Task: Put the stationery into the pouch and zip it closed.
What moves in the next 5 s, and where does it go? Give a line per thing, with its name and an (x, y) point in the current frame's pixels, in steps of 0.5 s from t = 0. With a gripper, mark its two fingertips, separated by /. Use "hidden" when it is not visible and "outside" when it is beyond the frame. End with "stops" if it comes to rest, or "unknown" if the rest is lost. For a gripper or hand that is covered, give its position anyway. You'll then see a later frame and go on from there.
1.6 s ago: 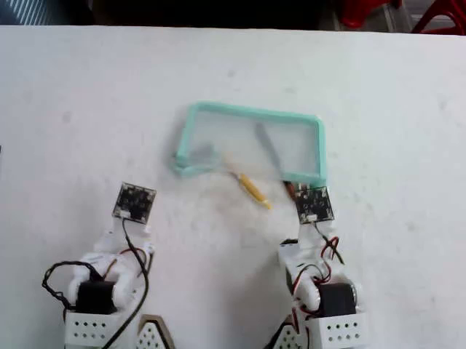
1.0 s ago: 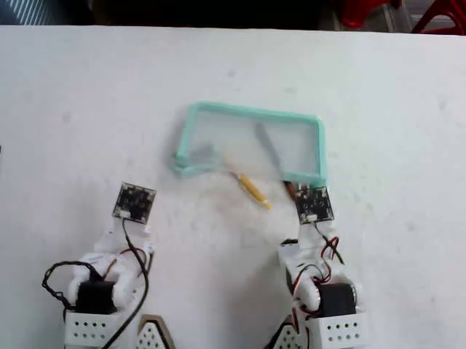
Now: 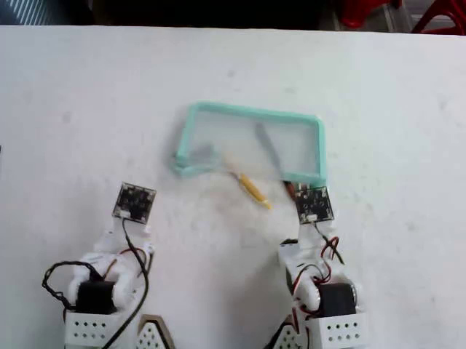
left gripper: (131, 234)/(136, 236) (131, 234)/(136, 235) (131, 233)/(136, 234) (126, 212)/(131, 213) (114, 180)/(118, 181) (109, 162)/(115, 164) (110, 159)/(130, 160) (112, 166)/(150, 164) (111, 171)/(168, 164) (109, 173)/(167, 160) (121, 173)/(179, 160)
right gripper: (300, 241)/(306, 241) (300, 241)/(306, 241) (300, 241)/(306, 241) (300, 241)/(306, 241) (300, 241)/(306, 240) (300, 239)/(306, 238) (301, 234)/(307, 233) (301, 228)/(308, 227) (309, 201)/(330, 193) (296, 189)/(326, 171) (289, 188)/(321, 170)

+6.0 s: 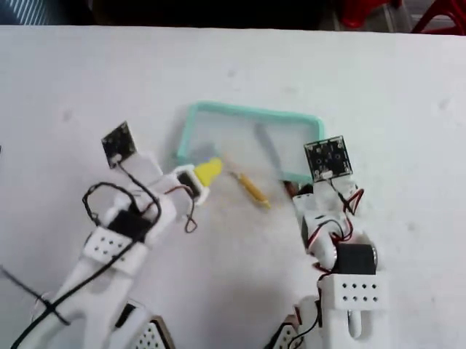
translucent zip pouch with mint trim: (251, 144) (251, 144) (251, 144) (251, 144) (251, 143) (253, 138) (253, 134) hidden hidden hidden (221, 187)
brown and black pen: (259, 169) (259, 169) (259, 169) (259, 169) (259, 169) (259, 169) (259, 169) (264, 167) (272, 164) (270, 165) (259, 169)
left gripper: (160, 173)/(221, 160) (137, 157)/(186, 149) (49, 164)/(97, 154) (35, 198)/(80, 204) (44, 196)/(90, 205) (47, 196)/(94, 207) (47, 196)/(95, 207) (61, 198)/(110, 210) (82, 202)/(134, 212) (93, 206)/(147, 217) (89, 209)/(143, 220)
right gripper: (302, 188)/(336, 178) (295, 189)/(329, 178) (259, 195)/(290, 167) (202, 222)/(209, 185) (187, 185)/(193, 166) (193, 159)/(197, 152) (196, 149)/(200, 144) (208, 112)/(214, 107) (231, 51)/(238, 45) (253, 9)/(267, 5) (234, 0)/(254, 0)

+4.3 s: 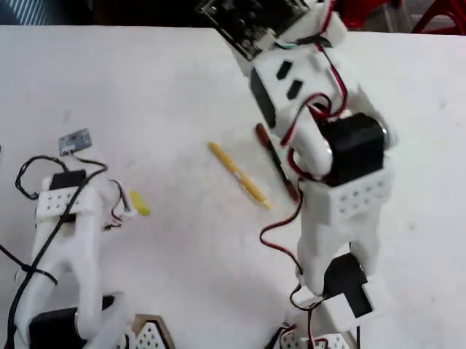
translucent zip pouch with mint trim: hidden (217, 193) (227, 178) (196, 169) (198, 163) (196, 167) (196, 173) (196, 178) (196, 182) stops
brown and black pen: (277, 163) (259, 169) hidden hidden hidden hidden hidden hidden hidden hidden (259, 169)
left gripper: (95, 204)/(149, 214) (91, 209)/(145, 221) (86, 208)/(140, 220) (48, 171)/(106, 170) (55, 167)/(114, 172) (121, 169)/(187, 175) (145, 165)/(213, 177) (157, 160)/(224, 181) (165, 160)/(224, 183) (167, 171)/(208, 181) (168, 178)/(194, 180)
right gripper: (244, 15)/(253, 9) (266, 0)/(288, 0) (186, 0)/(204, 0) (161, 0)/(177, 0) (157, 0)/(171, 0) (159, 0)/(175, 0) (157, 12)/(176, 10) (154, 26)/(177, 23) (167, 39)/(190, 34) (205, 48)/(223, 43) (235, 66)/(248, 61)

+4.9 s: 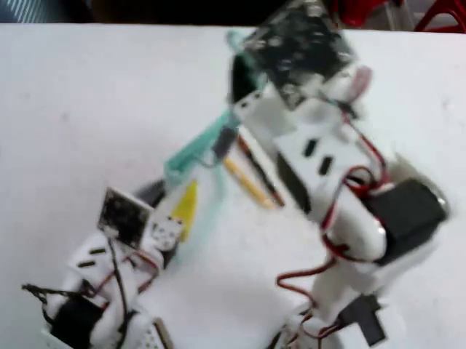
translucent zip pouch with mint trim: (194, 185) (190, 179) (186, 173) (183, 169) (182, 169) (180, 168) (178, 167) (180, 168) stops
left gripper: (169, 179)/(196, 180) (164, 176)/(189, 177) (159, 173)/(182, 173) (154, 170)/(176, 170) (154, 170)/(178, 169) (153, 169)/(176, 169) (150, 168)/(174, 168) (153, 169)/(177, 169) (155, 170)/(178, 170) (154, 170)/(173, 171) (155, 170)/(178, 177)
right gripper: (235, 55)/(249, 49) (234, 111)/(244, 105) (233, 167)/(240, 161) (229, 226)/(236, 217) (220, 280)/(236, 263) (231, 273)/(235, 259) (221, 229)/(238, 199) (190, 198)/(214, 163) (178, 181)/(206, 148) (184, 169)/(197, 157) (190, 166)/(198, 159)

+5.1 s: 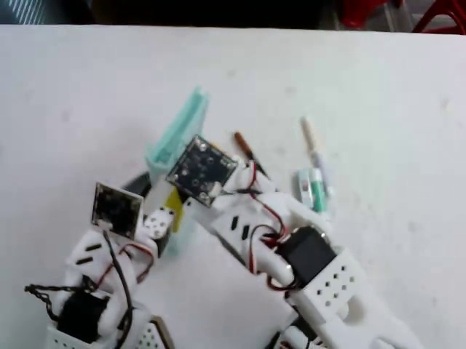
translucent zip pouch with mint trim: (182, 169) (189, 176) (187, 180) (183, 180) (183, 180) (182, 180) (183, 179) (185, 178) (155, 172) (126, 171) (134, 168)
left gripper: (155, 170)/(179, 179) (162, 177)/(187, 186) (160, 180)/(186, 185) (157, 180)/(179, 180) (157, 180)/(179, 179) (157, 180)/(179, 179) (157, 180)/(179, 178) (157, 178)/(178, 176) (123, 173)/(148, 164) (91, 175)/(114, 159) (99, 173)/(123, 157)
right gripper: (191, 166)/(199, 159) (192, 178)/(201, 169) (187, 184)/(200, 171) (191, 142)/(202, 129) (208, 120)/(218, 110) (219, 104)/(228, 96) (214, 115)/(229, 97) (196, 151)/(227, 109) (212, 148)/(246, 116) (221, 154)/(254, 131) (228, 152)/(254, 135)

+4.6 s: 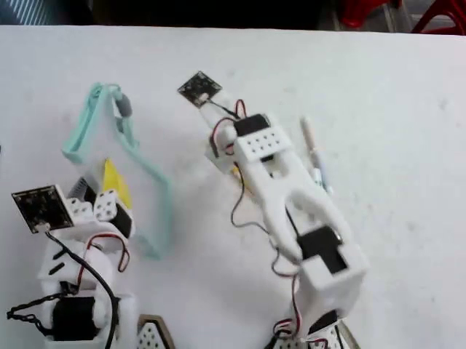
translucent zip pouch with mint trim: (120, 171) (137, 167) (154, 164) (204, 142) (213, 153) (210, 165) (208, 175) (209, 176) (208, 176) (202, 171) (201, 171)
yellow pen: (240, 175) (248, 171) (256, 167) (275, 148) (277, 174) (282, 166) (274, 155) (214, 131) (180, 120) (193, 147) (197, 188)
brown and black pen: hidden hidden (261, 169) (265, 167) (272, 177) (275, 181) (278, 185) hidden hidden hidden hidden
left gripper: (84, 175)/(108, 159) (102, 172)/(126, 157) (120, 169)/(145, 155) (166, 151)/(198, 144) (191, 144)/(211, 145) (181, 165)/(212, 170) (174, 182)/(213, 190) (175, 182)/(213, 190) (174, 181)/(211, 189) (167, 178)/(203, 184) (167, 178)/(202, 181)
right gripper: (222, 156)/(255, 135) (229, 151)/(254, 136) (237, 145)/(253, 137) (256, 129)/(271, 122) (258, 153)/(274, 145) (263, 147)/(279, 138) (255, 137)/(271, 127) (192, 113)/(208, 100) (158, 104)/(174, 91) (176, 121)/(195, 106) (192, 129)/(229, 98)

